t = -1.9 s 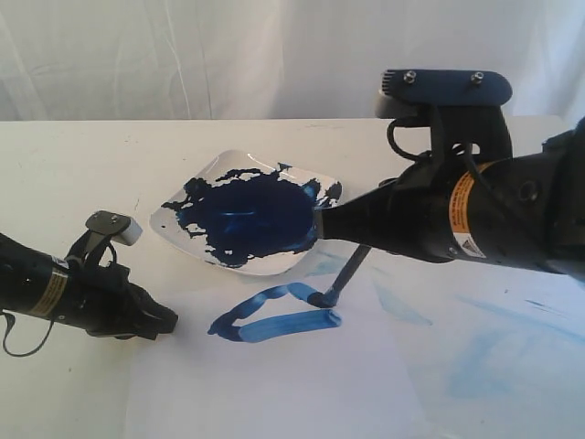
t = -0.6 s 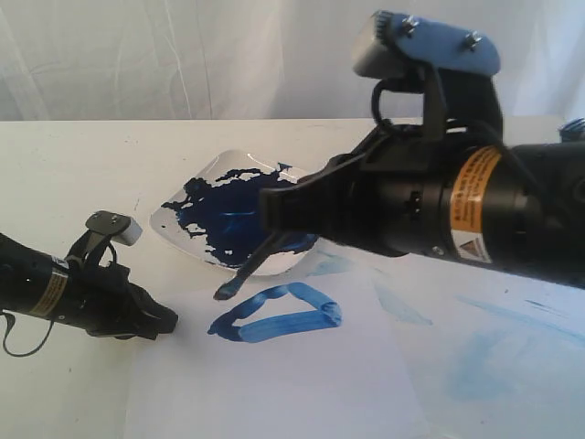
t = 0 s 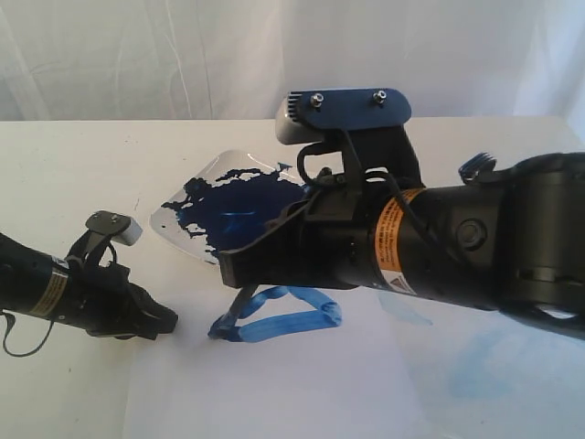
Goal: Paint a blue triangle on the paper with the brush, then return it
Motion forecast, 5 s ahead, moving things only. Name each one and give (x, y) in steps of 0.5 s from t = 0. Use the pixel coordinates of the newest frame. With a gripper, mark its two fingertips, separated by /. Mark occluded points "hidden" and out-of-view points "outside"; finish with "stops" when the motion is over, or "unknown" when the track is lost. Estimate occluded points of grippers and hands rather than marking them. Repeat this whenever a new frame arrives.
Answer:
black paintbrush: (264, 263) (268, 255) (266, 245) (273, 252) (283, 256) (301, 245) (313, 237) (325, 233) (366, 165) (388, 45) (337, 57)
robot's right gripper: (266, 232)/(280, 228) (275, 216)/(288, 212) (265, 215)/(279, 211) (267, 227)/(280, 224) (283, 223)/(296, 218) (306, 212)/(319, 207) (313, 211)/(325, 206) (321, 194)/(335, 191) (372, 135)/(387, 134) outside (368, 23)/(376, 31)

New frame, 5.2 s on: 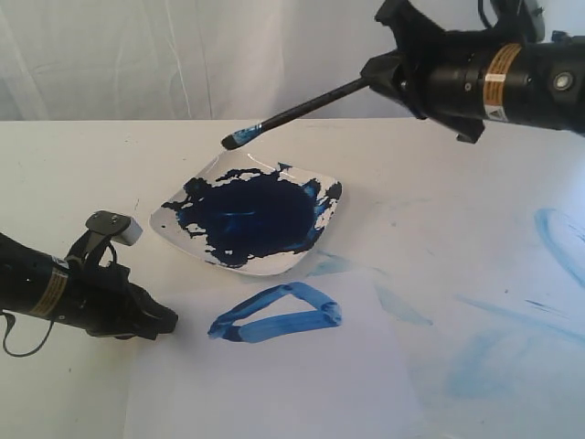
black paintbrush: (320, 101) (302, 159) (300, 171) (292, 195) (292, 199) (301, 207) (305, 213) (308, 219) (313, 222) stops
robot's right gripper: (362, 66)/(368, 74) (342, 132)/(347, 140) (342, 150)/(346, 159) (334, 176)/(337, 185) (334, 188)/(337, 197) (346, 196)/(349, 205) (349, 197)/(352, 206) (354, 201)/(358, 212) (348, 188)/(363, 224) (352, 154)/(371, 191) (398, 117)/(398, 117)

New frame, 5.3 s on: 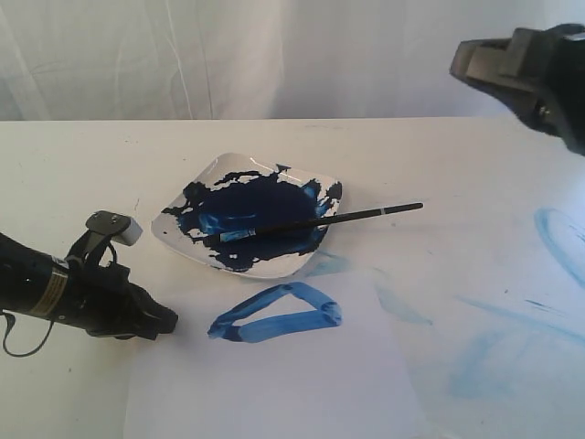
robot's right gripper: (460, 52)/(460, 52) outside outside outside outside outside outside outside outside stops

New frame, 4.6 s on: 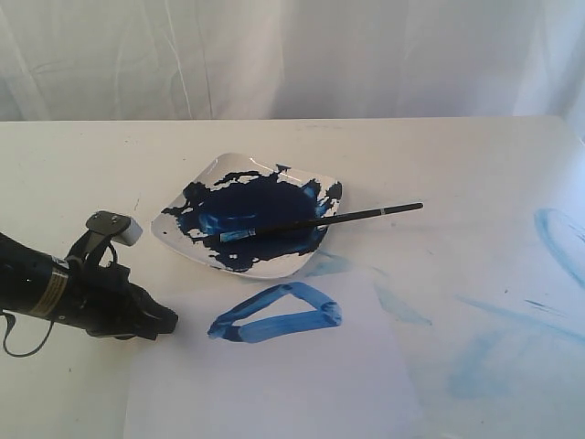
robot's left gripper: (211, 329)/(213, 330) (211, 329)/(213, 330) (211, 329)/(213, 330) (198, 253)/(200, 255) (65, 86)/(67, 90) outside outside outside outside outside outside

